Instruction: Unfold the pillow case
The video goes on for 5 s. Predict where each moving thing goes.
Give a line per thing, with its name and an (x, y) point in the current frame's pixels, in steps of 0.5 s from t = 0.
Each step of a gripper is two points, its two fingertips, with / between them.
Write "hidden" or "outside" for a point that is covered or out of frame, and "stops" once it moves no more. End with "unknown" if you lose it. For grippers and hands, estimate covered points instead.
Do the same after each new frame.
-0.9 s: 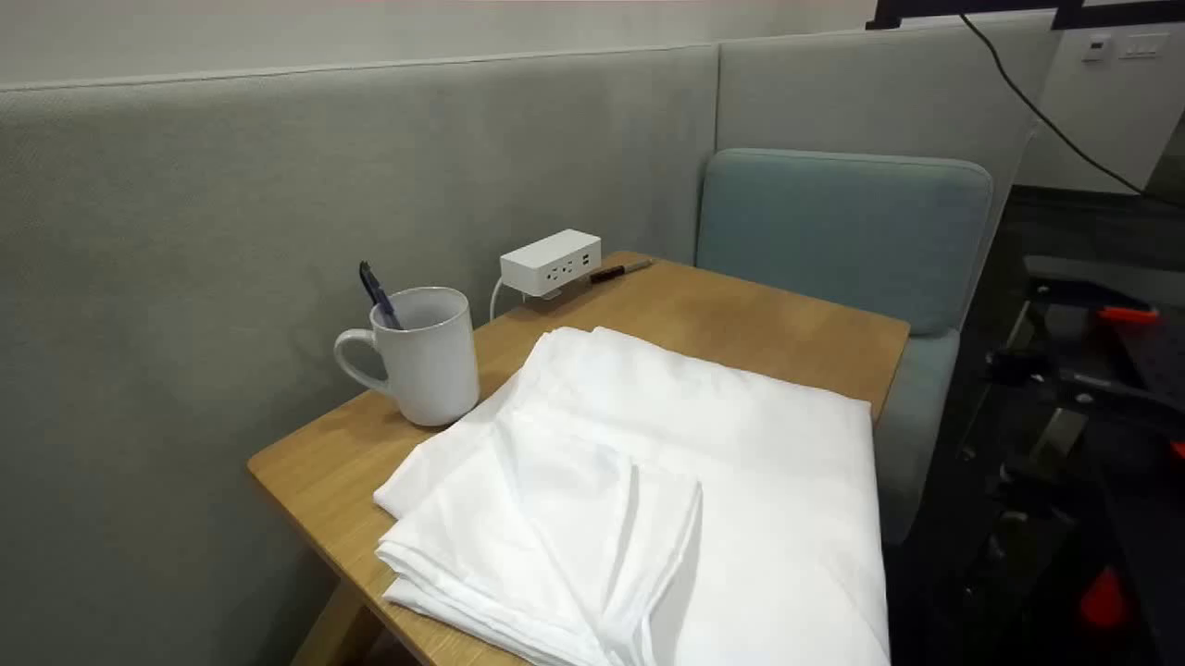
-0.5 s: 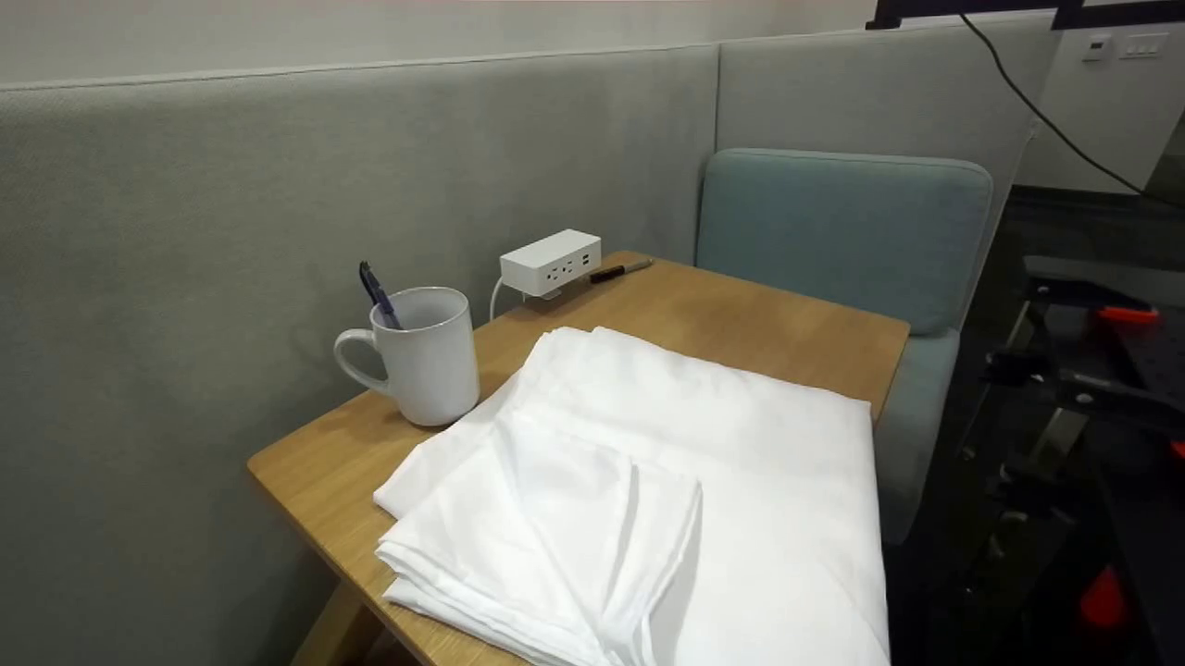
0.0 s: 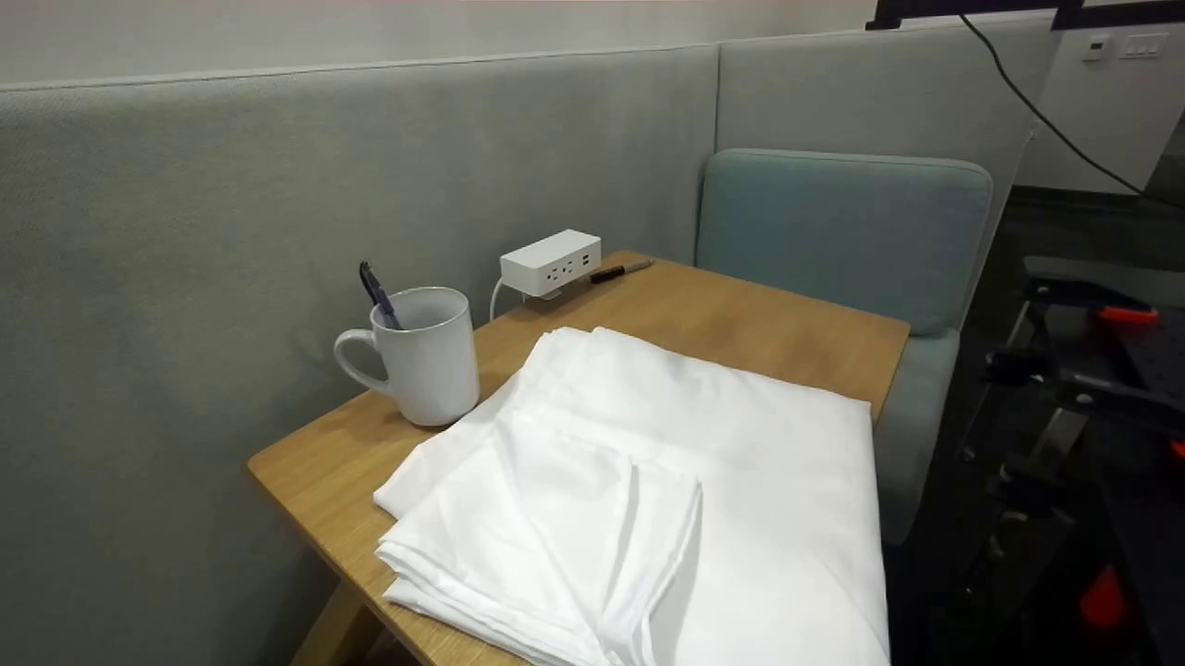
gripper: outside outside (787, 92)/(805, 121) (768, 117)/(782, 152) (752, 196)/(749, 242) (705, 369)/(681, 441) (655, 500)/(608, 602) (621, 585)/outside (595, 616)/outside (569, 631)/(567, 635) (559, 575)/(557, 578)

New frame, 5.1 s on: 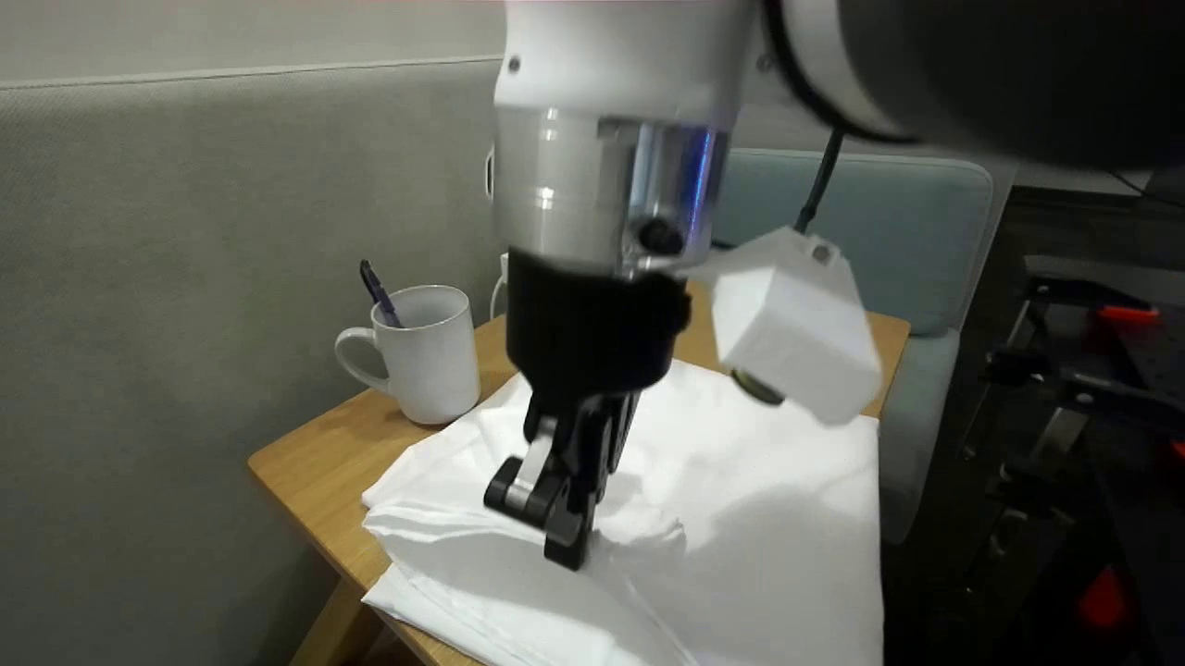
white pillow case: (652, 524) (644, 513) (643, 470) (659, 441) (674, 432) (679, 427) (701, 412) (735, 395) (733, 435) (746, 433) (748, 433)
gripper: (565, 553)/(563, 556) (630, 355)/(629, 356) (634, 215)/(632, 215) (748, 158)/(748, 157) (804, 135)/(804, 134) (806, 137)/(806, 136) (817, 99)/(817, 98) (837, 93)/(837, 92) (836, 129)/(820, 125) (847, 132)/(811, 129) (837, 81)/(813, 73)

